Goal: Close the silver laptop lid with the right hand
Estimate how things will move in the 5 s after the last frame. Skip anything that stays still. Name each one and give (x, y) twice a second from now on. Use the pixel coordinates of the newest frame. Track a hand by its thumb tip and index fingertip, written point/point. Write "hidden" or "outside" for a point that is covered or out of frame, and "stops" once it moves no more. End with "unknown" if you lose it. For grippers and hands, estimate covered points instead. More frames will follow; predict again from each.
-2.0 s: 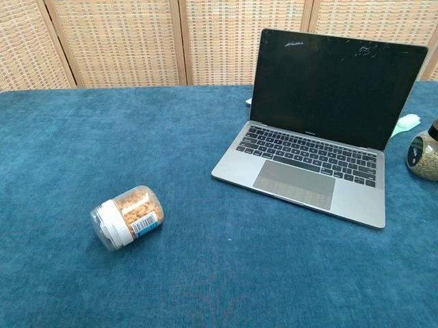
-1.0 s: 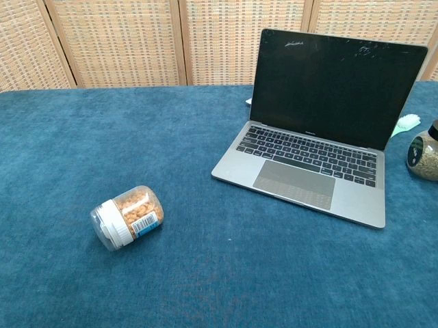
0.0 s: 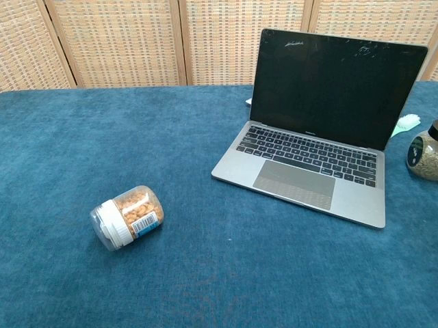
right robot hand: outside outside (390, 23)/(372, 1) (375, 24)/(350, 5) (355, 32)/(332, 15) (355, 37)/(338, 25) (355, 40)/(339, 30) (352, 47)/(339, 39) (347, 49)/(335, 43) (348, 47)/(337, 47) (349, 47)/(337, 47)

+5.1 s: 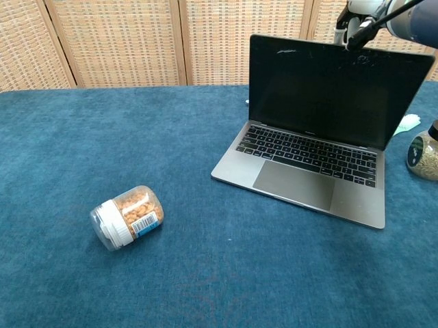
silver laptop: (322, 129) (322, 131) (321, 133) (319, 139) (317, 146) (315, 152) (312, 162) (311, 169) (309, 171) stops
right robot hand: (350, 46)/(337, 47) (349, 53)/(339, 52) (350, 59)/(340, 59) (352, 75)/(340, 73) (352, 91)/(338, 89) (352, 105)/(337, 102) (341, 125)/(324, 126) (339, 138)/(322, 141) (340, 153)/(322, 155) (341, 168)/(323, 169) (342, 186)/(324, 185)

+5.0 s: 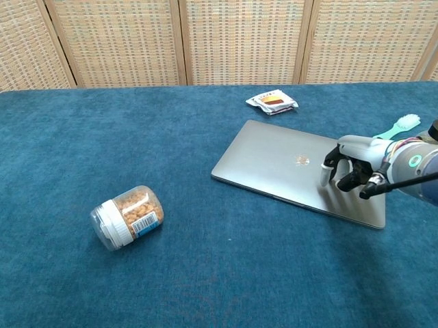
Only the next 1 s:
right robot hand: (342, 186)/(324, 185) (356, 143)/(334, 140) (406, 150)/(378, 62)

